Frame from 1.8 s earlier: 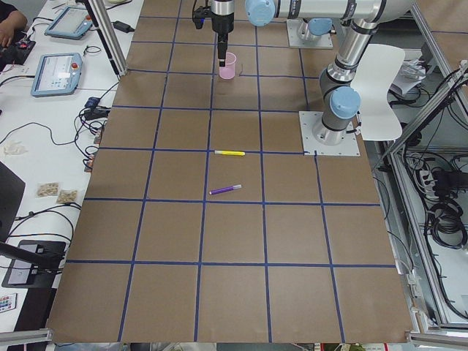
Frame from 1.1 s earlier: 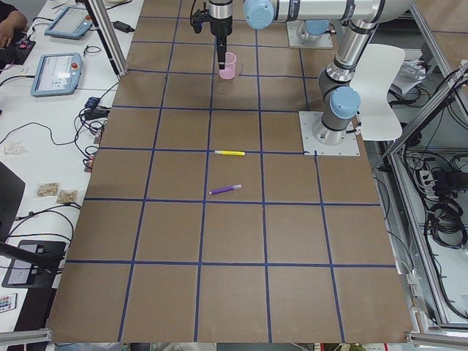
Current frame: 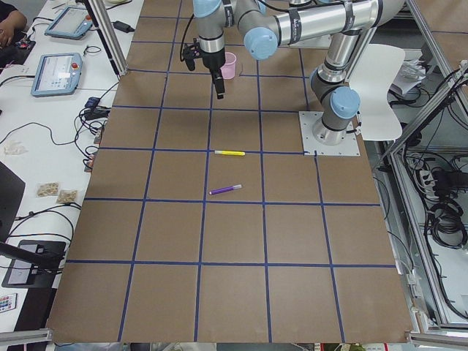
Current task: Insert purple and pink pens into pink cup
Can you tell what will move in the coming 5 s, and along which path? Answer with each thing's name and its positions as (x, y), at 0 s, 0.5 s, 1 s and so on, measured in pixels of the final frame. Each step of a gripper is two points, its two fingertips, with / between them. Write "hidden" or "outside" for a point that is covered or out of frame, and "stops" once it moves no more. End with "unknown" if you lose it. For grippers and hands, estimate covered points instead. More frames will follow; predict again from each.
purple pen: (225, 189) (225, 189) (225, 189) (225, 189) (225, 189) (225, 189) (225, 189) (225, 189) (225, 189) (222, 185) (215, 172)
pink pen: hidden hidden hidden hidden hidden hidden (210, 12) (213, 19) (220, 33) (223, 45) hidden
robot's left gripper: (220, 97)/(216, 82) (217, 140)/(210, 123) (218, 169)/(210, 152) (218, 185)/(210, 168) (218, 195)/(210, 177) (218, 196)/(211, 181) (218, 196)/(213, 183) (219, 196)/(214, 185) (219, 194)/(216, 188) (216, 191)/(214, 187) (210, 182)/(209, 179)
robot's right gripper: outside outside (228, 2)/outside (228, 2)/outside (230, 1)/outside outside (218, 9)/(219, 9) (217, 26)/(219, 26) (224, 36)/(227, 36) (226, 45)/(229, 45) (229, 52)/(232, 52)

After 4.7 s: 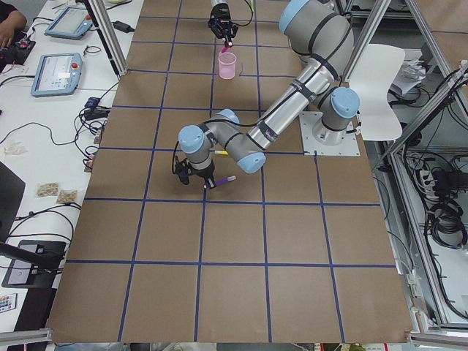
purple pen: (220, 182) (210, 163) (201, 144) (195, 110) (195, 79) (201, 64) (206, 50) (210, 52) (214, 55) (219, 58) (225, 61)
pink pen: (224, 51) hidden hidden hidden (226, 65) stops
robot's left gripper: (213, 186)/(212, 183) (206, 175)/(205, 173) (193, 147)/(192, 145) (186, 111)/(185, 108) (188, 80)/(187, 78) (192, 58)/(191, 56) (201, 49)/(200, 47) (208, 50)/(207, 48) (211, 53)/(210, 51) (213, 56)/(212, 54) (216, 59)/(213, 54)
robot's right gripper: (227, 48)/(230, 48) (231, 54)/(234, 54) (219, 47)/(229, 47) (199, 20)/(214, 20) outside outside outside stops

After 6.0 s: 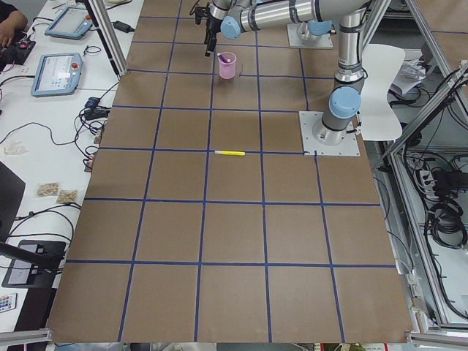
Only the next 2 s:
robot's left gripper: (207, 57)/(206, 46) (203, 69)/(204, 56) (210, 76)/(212, 62) (223, 78)/(223, 64) (230, 76)/(229, 61)

